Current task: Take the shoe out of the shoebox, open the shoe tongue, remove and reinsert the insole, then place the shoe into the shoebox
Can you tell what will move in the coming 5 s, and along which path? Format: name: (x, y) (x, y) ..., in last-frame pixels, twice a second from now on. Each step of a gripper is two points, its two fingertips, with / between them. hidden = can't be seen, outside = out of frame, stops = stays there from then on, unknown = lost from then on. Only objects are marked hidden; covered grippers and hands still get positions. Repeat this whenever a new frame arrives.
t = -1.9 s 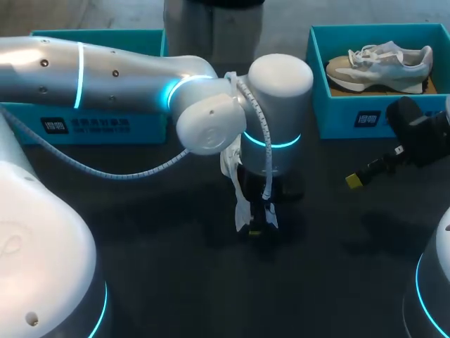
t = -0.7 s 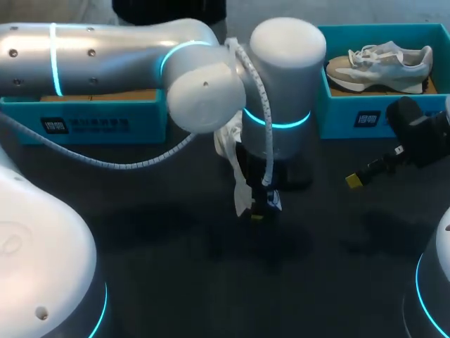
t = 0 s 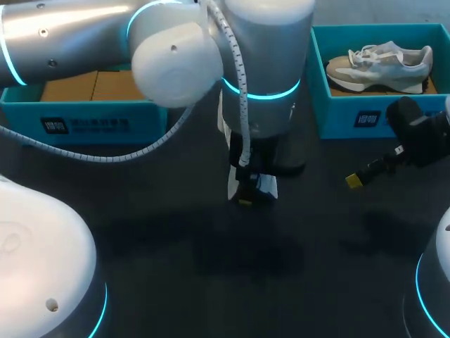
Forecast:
white sneaker with black logo: (250, 142) (244, 129) (239, 119) (240, 120) (234, 117) (204, 106) (173, 94) (152, 87) (143, 86) (133, 85) (112, 78)
robot's left gripper: (248, 194)/(246, 201) (241, 178)/(239, 185) (236, 168)/(233, 176) (236, 168)/(233, 176) (235, 169)/(232, 177) (201, 160)/(197, 167) (155, 147)/(151, 154) (123, 131)/(117, 137) (106, 129)/(100, 135) (106, 129)/(101, 135) (86, 120)/(80, 126)

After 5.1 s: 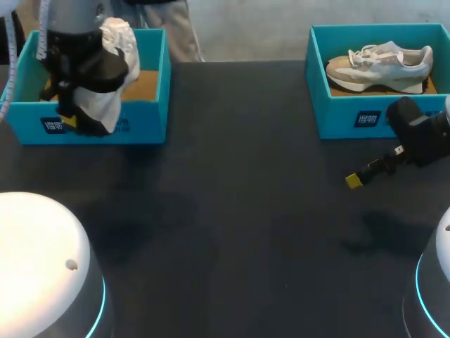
white sneaker with black logo: (104, 75) (53, 64) (42, 61) (28, 54) (20, 47) (15, 39) (14, 32) (30, 30) (39, 31) (42, 37) (45, 43)
robot's left gripper: (78, 118)/(73, 124) (33, 107)/(28, 113) (16, 100)/(9, 106) outside outside outside outside outside outside outside outside

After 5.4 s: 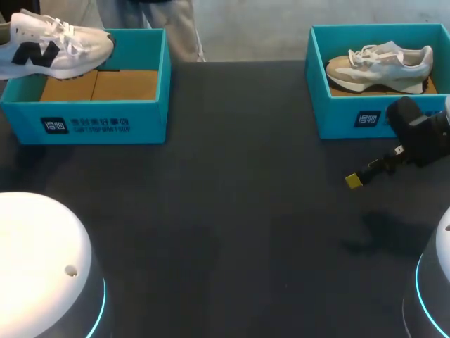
white sneaker with black logo: (48, 48) (66, 48) (77, 60) (82, 75) (88, 88) (92, 99) (93, 104) stops
robot's left gripper: outside (7, 50)/outside (24, 62)/(17, 60) (29, 78)/(23, 76) (36, 92)/(30, 90) (40, 104)/(34, 102) (43, 110)/(37, 109) (44, 112)/(36, 110) (51, 103)/(34, 99) (49, 84)/(31, 81) (40, 62)/(16, 60)

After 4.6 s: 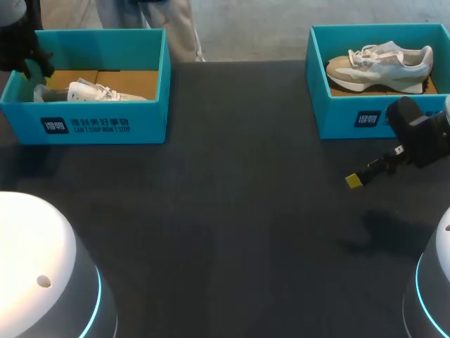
robot's left gripper: (49, 81)/(30, 78) (40, 60)/(12, 59) (40, 52)/(4, 58) (43, 47)/(6, 54) stops
robot's right gripper: (350, 184)/(370, 171) (350, 184)/(370, 171) (350, 184)/(370, 171) (350, 184)/(370, 171) (361, 166)/(383, 155) (390, 118)/(417, 109) (404, 87)/(439, 82) (395, 72)/(433, 67) (392, 70)/(430, 65) (396, 67)/(435, 62) (395, 49)/(431, 51)

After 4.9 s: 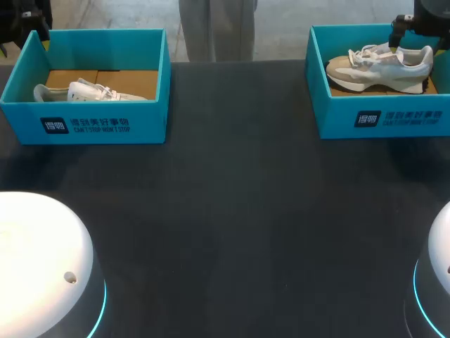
robot's right gripper: (395, 50)/(432, 52) (400, 44)/(435, 46) (408, 42)/(443, 44) (414, 43)/(449, 45) (420, 42)/outside (421, 45)/(444, 46) (423, 49)/(438, 50) (423, 58)/(438, 59) (420, 66)/(435, 66) (418, 74)/(433, 74) (426, 77)/(432, 77)

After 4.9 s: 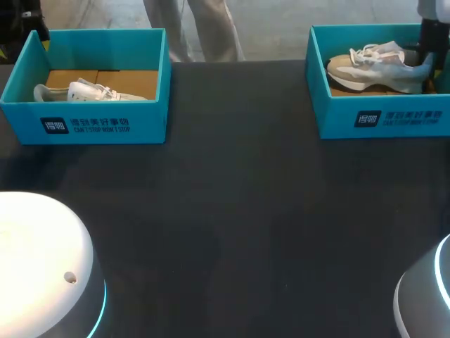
white and beige sneaker: (382, 69) (384, 62) (386, 54) (390, 38) (394, 16) (391, 6) (390, 7) (385, 12) (381, 18) (374, 25) (357, 40)
robot's right gripper: (423, 77)/(433, 77) (426, 76)/(432, 76) (432, 62)/(439, 62) (440, 40)/(446, 40) (448, 14)/outside outside outside outside (444, 4)/outside (434, 20)/(442, 20) (420, 38)/(428, 38)

